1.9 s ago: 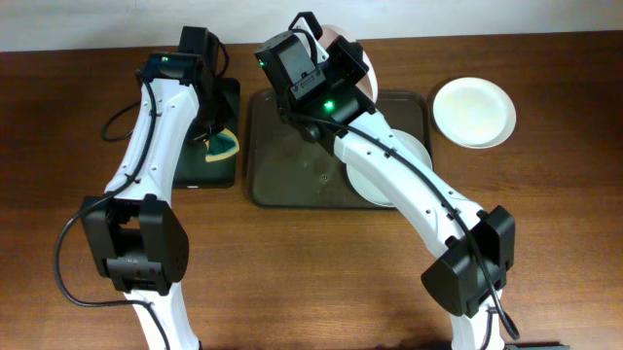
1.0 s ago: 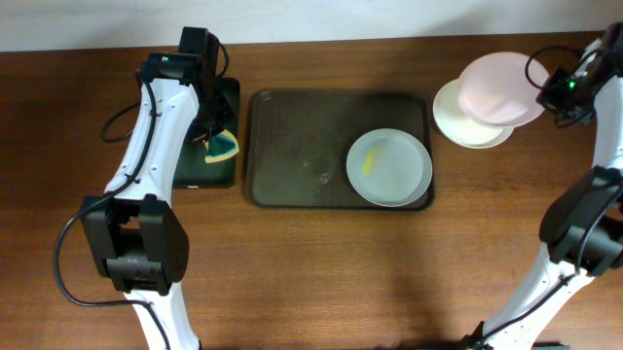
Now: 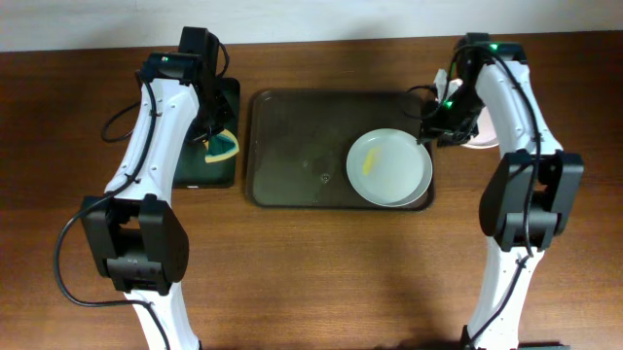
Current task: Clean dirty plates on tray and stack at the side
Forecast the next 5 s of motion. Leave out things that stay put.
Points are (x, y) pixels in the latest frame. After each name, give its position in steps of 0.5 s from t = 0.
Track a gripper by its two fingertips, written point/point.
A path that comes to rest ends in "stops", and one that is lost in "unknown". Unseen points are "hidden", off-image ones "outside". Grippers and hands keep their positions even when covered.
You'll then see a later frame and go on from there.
pale blue plate: (389, 167) (389, 167) (389, 167) (389, 167) (381, 163) (365, 158) (344, 162) (343, 162) (339, 161) stops
green and yellow sponge: (221, 145) (221, 145) (221, 145) (221, 145) (221, 145) (233, 146) (276, 150) (280, 154) (303, 159) (332, 164) (327, 158)
robot's left gripper: (210, 134)/(210, 134) (210, 134)/(210, 134) (211, 134)/(211, 134) (211, 134)/(211, 134) (211, 134)/(211, 134) (217, 131)/(217, 131) (270, 139)/(270, 139) (273, 142)/(273, 142) (304, 145)/(304, 145) (337, 151)/(337, 151) (315, 153)/(315, 153)
robot's right gripper: (419, 144)/(437, 147) (418, 169)/(431, 171) (408, 180)/(429, 185) (417, 181)/(433, 189) (414, 183)/(426, 190) (401, 169)/(401, 169) (373, 150)/(391, 150) (375, 160)/(388, 159) (376, 157)/(376, 157) stops

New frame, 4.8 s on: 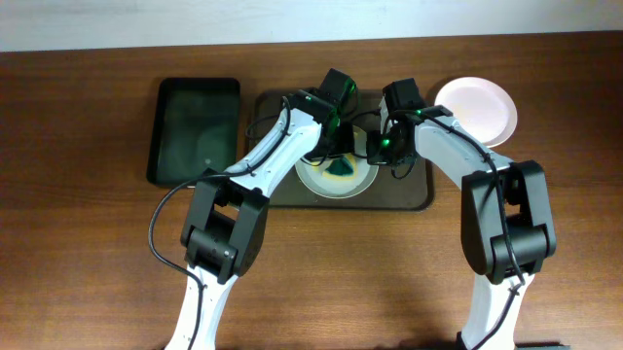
pale blue plate: (337, 159) (333, 159) (333, 160) (330, 160) (339, 147) (361, 100) (386, 73) (381, 89) (418, 94) (470, 97) (476, 111)
green and yellow sponge: (340, 166) (309, 145) (319, 147) (311, 154) (272, 138) (239, 129) (230, 133) stops
robot's left gripper: (337, 152)/(337, 152) (291, 146)/(291, 146) (326, 127)/(326, 127) (314, 145)/(314, 145) (253, 113)/(253, 113) (225, 116)/(225, 116) (224, 117)/(224, 117) (226, 121)/(226, 121) stops
robot's right gripper: (375, 157)/(375, 157) (372, 159)/(372, 159) (373, 159)/(373, 159) (373, 159)/(373, 159) (376, 159)/(376, 159) (400, 74)/(401, 74) (409, 51)/(409, 51) (395, 67)/(395, 67) (489, 83)/(489, 83) (514, 111)/(516, 112) (504, 113)/(510, 117)

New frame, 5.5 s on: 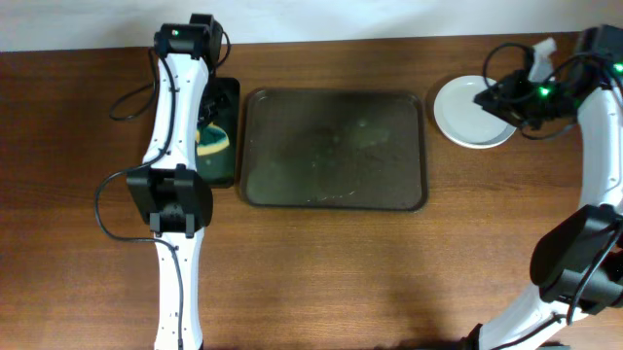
robot's left gripper: (205, 128)/(205, 128) (203, 139)/(211, 135) (197, 131)/(235, 120) (240, 110)/(296, 112) (155, 200)/(219, 181) (152, 214)/(214, 194) stops
robot's right gripper: (470, 100)/(477, 105) (434, 99)/(444, 101) (442, 134)/(457, 134) (435, 203)/(485, 187) (427, 190)/(474, 177) (425, 188)/(471, 177) (430, 193)/(478, 184) (426, 196)/(475, 179) (412, 224)/(460, 203) (428, 216)/(480, 206) (438, 212)/(491, 208)

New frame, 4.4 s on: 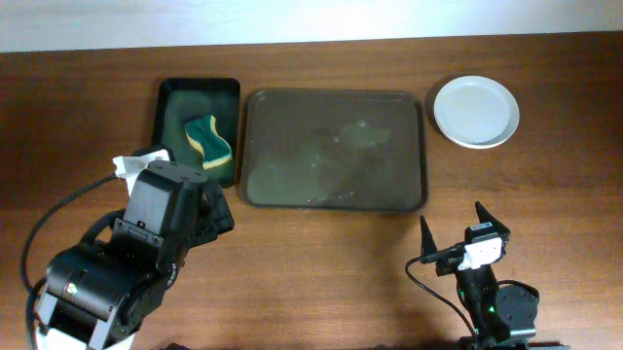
robot's left gripper: (151, 215)/(213, 194) (151, 215)/(213, 194) (151, 215)/(213, 194) (152, 216)/(215, 198) (181, 208)/(235, 219) (176, 208)/(229, 217) (166, 222)/(219, 225) (161, 222)/(215, 223) (153, 225)/(206, 221) stops
robot's right gripper: (423, 217)/(474, 203) (438, 212)/(491, 208) stops

